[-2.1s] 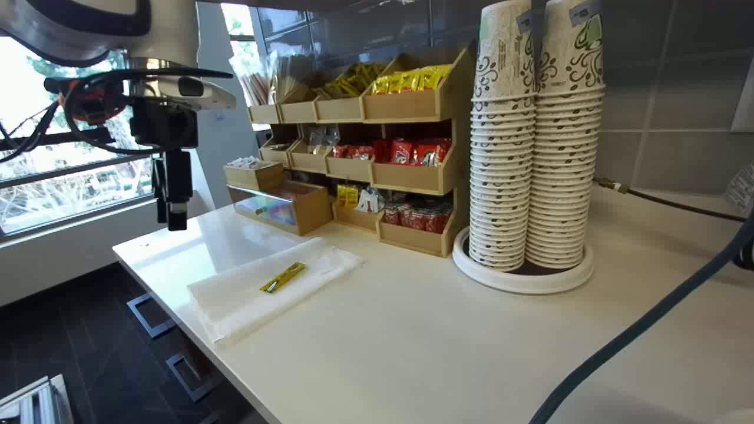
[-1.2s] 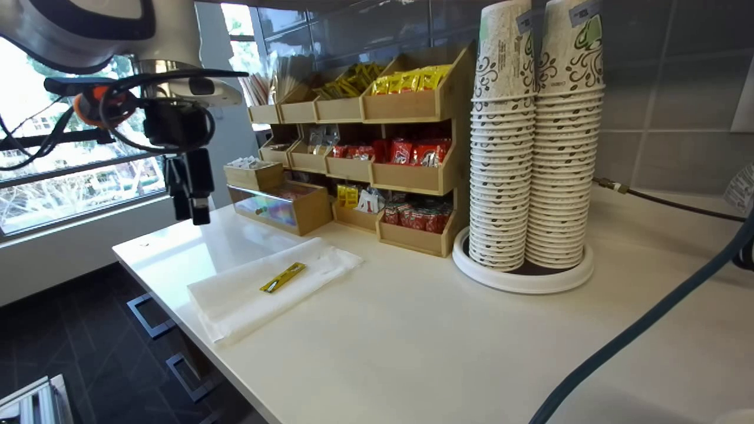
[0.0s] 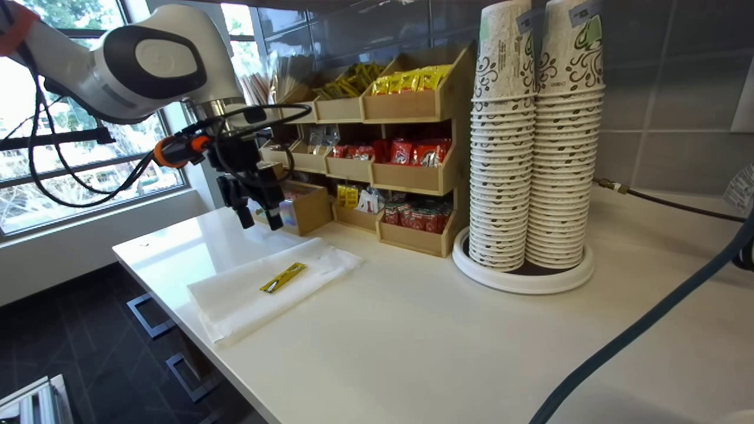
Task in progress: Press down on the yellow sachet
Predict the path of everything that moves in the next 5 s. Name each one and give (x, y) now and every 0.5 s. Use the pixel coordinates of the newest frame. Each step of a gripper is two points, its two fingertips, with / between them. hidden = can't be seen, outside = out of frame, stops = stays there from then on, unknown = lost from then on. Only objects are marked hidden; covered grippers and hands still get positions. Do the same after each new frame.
gripper: (278, 228)/(252, 227) (278, 228)/(252, 227) (279, 227)/(253, 227) (284, 235)/(258, 231) (282, 250)/(259, 242) (278, 261)/(264, 256) (272, 261)/(271, 261) (273, 261)/(273, 261) (279, 265)/(279, 265) (281, 272)/(281, 272) (282, 273)/(282, 273)

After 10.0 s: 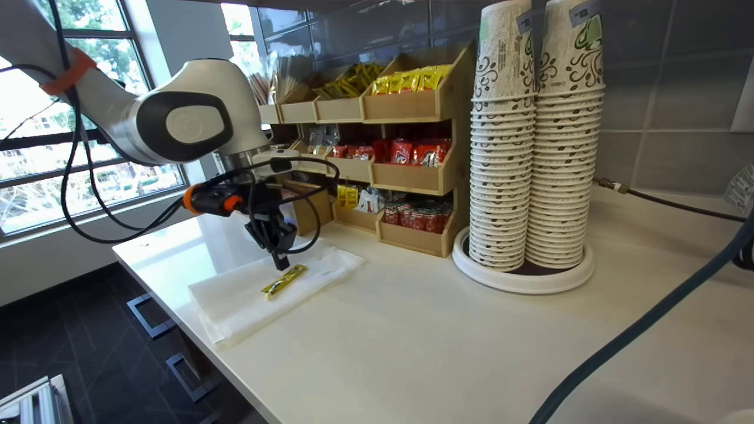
gripper: (284, 269)/(284, 269) (280, 274)/(280, 274) (279, 279)/(279, 279) (279, 283)/(279, 283) (279, 284)/(279, 284) (280, 284)/(279, 284) (280, 281)/(280, 281) (283, 273)/(278, 271) (283, 269)/(263, 264) (275, 269)/(247, 261) (267, 261)/(240, 254)

